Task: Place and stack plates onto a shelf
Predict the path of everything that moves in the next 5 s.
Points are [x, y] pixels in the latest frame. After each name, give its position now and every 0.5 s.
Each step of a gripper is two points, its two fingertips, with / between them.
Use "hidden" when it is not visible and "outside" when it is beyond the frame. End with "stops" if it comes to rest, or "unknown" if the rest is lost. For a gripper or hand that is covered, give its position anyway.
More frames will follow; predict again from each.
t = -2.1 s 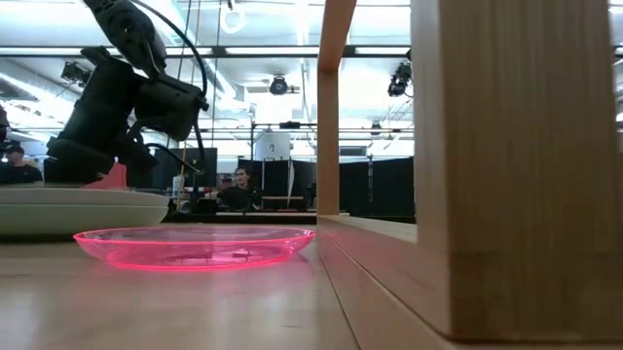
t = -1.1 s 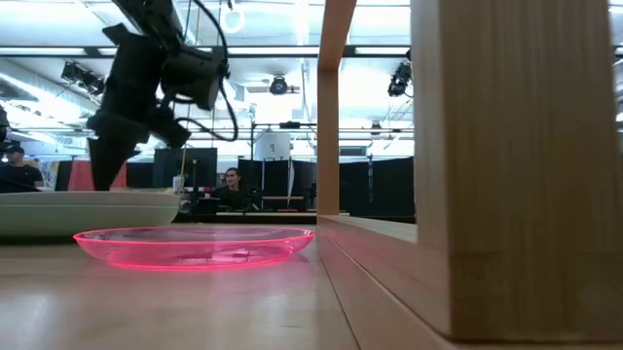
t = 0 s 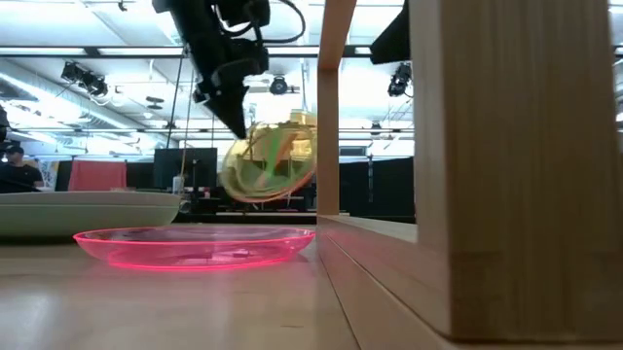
transparent orange plate: [272, 163] [298, 150] [306, 143] [306, 144] [306, 144] [307, 145] [307, 145] [311, 144] [319, 141] stops
transparent green plate: [270, 160] [295, 147] [304, 141] [305, 142] [303, 142] [303, 141] [303, 140] [305, 139] [309, 136] stops
robot's left gripper: [244, 137]/[245, 137] [268, 125]/[268, 125] [270, 125]/[270, 125] [270, 125]/[270, 125] [269, 125]/[269, 125] [269, 125]/[269, 125] stops
robot's right gripper: [372, 51]/[374, 61] [358, 75]/[362, 84] [348, 103]/[353, 108] [349, 105]/[354, 110] [349, 101]/[354, 106] [350, 101]/[355, 107] [349, 100]/[354, 106] [346, 114]/[352, 119] [345, 121]/[348, 123] [352, 124]/[352, 124] [353, 124]/[353, 124]

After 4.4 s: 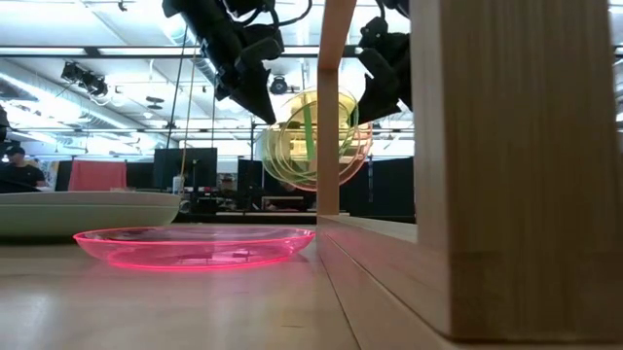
transparent orange plate: [323, 143] [323, 142] [323, 141] [325, 145] [329, 151] [332, 158] [341, 167] [353, 177] [380, 152] hidden hidden
transparent green plate: [311, 136] [311, 137] [311, 137] [303, 143] [286, 153] [269, 163] [258, 193] [251, 233] stops
transparent pink plate: [195, 247] [195, 247] [195, 247] [195, 247] [195, 247] [195, 247] [173, 252] [140, 259] stops
robot's left gripper: [273, 123]/[273, 123] [272, 123]/[272, 123] [273, 123]/[273, 123] [273, 123]/[273, 123] [271, 128]/[271, 128] [269, 130]/[272, 129] [264, 142]/[266, 141] [259, 145]/[259, 144] stops
robot's right gripper: [351, 123]/[351, 123] [353, 124]/[353, 124] [355, 127]/[355, 127] [356, 128]/[356, 128] [355, 131]/[355, 131] [360, 135]/[361, 136] [370, 145]/[371, 145] [384, 156]/[384, 157] [408, 135]/[409, 135] [458, 70]/[458, 71] [541, 63]/[540, 64]

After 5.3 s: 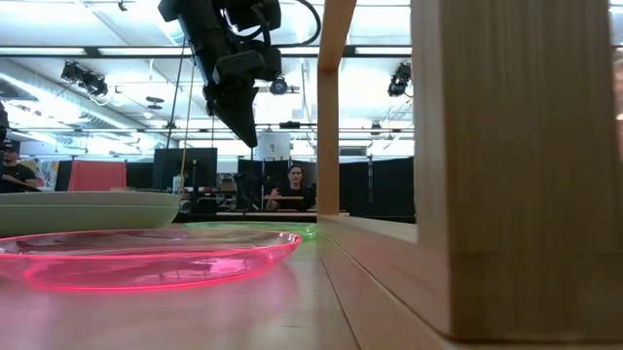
transparent orange plate: hidden hidden [477, 151] [473, 168] [469, 184] [467, 194] hidden hidden hidden hidden hidden
robot's left gripper: [254, 146]/[255, 146] [254, 146]/[255, 146] [254, 146]/[255, 146] [254, 146]/[255, 146] [254, 146]/[255, 146] [254, 146]/[255, 146] [254, 146]/[255, 146] [254, 147]/[255, 146] [253, 148]/[256, 145] [245, 200]/[249, 198] [237, 227]/[241, 226]
robot's right gripper: [557, 80]/[556, 81] [576, 147]/[575, 149] [536, 132]/[534, 136] [526, 133]/[523, 142] [517, 129]/[509, 155] [521, 133]/[509, 164] [487, 152]/[469, 172] [477, 171]/[460, 183] [484, 179]/[467, 189] stops

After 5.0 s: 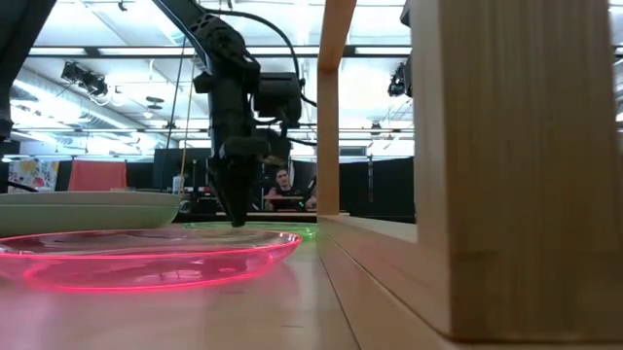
transparent green plate: [251, 233] [251, 233] [251, 224] [255, 230] [291, 194] [321, 156] [337, 136] [342, 134] stops
robot's left gripper: [237, 227]/[241, 226] [238, 227]/[242, 224] [240, 235]/[241, 235] [244, 225]/[244, 225] [266, 175]/[266, 175] [289, 130]/[289, 130] [303, 118]/[303, 118] stops
robot's right gripper: [483, 178]/[466, 189] [483, 178]/[466, 189] [481, 177]/[464, 188] [475, 150]/[461, 163] [418, 98]/[421, 103] [372, 68]/[380, 73] [361, 97]/[370, 97] [355, 101]/[362, 102] [358, 102]/[358, 102] stops

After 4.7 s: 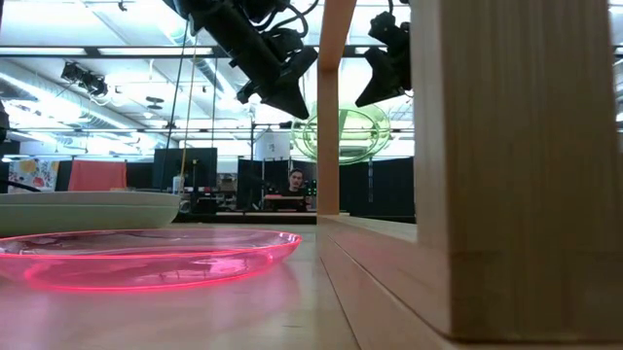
transparent green plate: [342, 133] [344, 135] [352, 142] [382, 167] [426, 153] [480, 113] [498, 94] [494, 147] [481, 202] [478, 210] hidden
robot's right gripper: [359, 103]/[359, 103] [361, 105]/[361, 105] [371, 113]/[371, 113] [389, 144]/[389, 144] [413, 145]/[413, 145] [446, 120]/[446, 120] [464, 103]/[464, 104] [472, 155]/[472, 155] [469, 192]/[468, 194] [475, 189]/[472, 193] [472, 181]/[461, 198]

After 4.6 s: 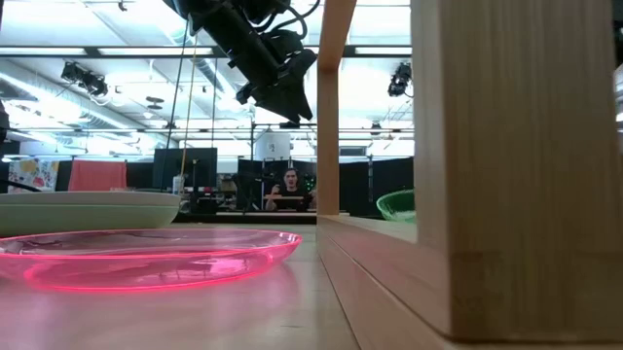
opaque off-white plate: [74, 204] [74, 204] [74, 204] [74, 204] [74, 204] [74, 204] [74, 204] [74, 204] [77, 204] [84, 204] [96, 196]
opaque pale green plate: [74, 220] [74, 220] [74, 220] [74, 220] [74, 220] [74, 220] [74, 220] [74, 220] [77, 220] [84, 220] [94, 218]
robot's left gripper: [299, 120]/[310, 117] [299, 120]/[310, 117] [301, 122]/[309, 117] [207, 116]/[209, 104] [120, 97]/[110, 84] [133, 140]/[132, 141] [153, 177]/[160, 184] [162, 186]/[173, 192] [155, 201]/[164, 209] [151, 204]/[153, 206] [132, 203]/[132, 204]
robot's right gripper: [471, 187]/[468, 192] [472, 179]/[460, 200] [467, 178]/[455, 201] [467, 178]/[455, 201] [465, 176]/[453, 199] [462, 172]/[451, 196] [459, 168]/[447, 193] stops

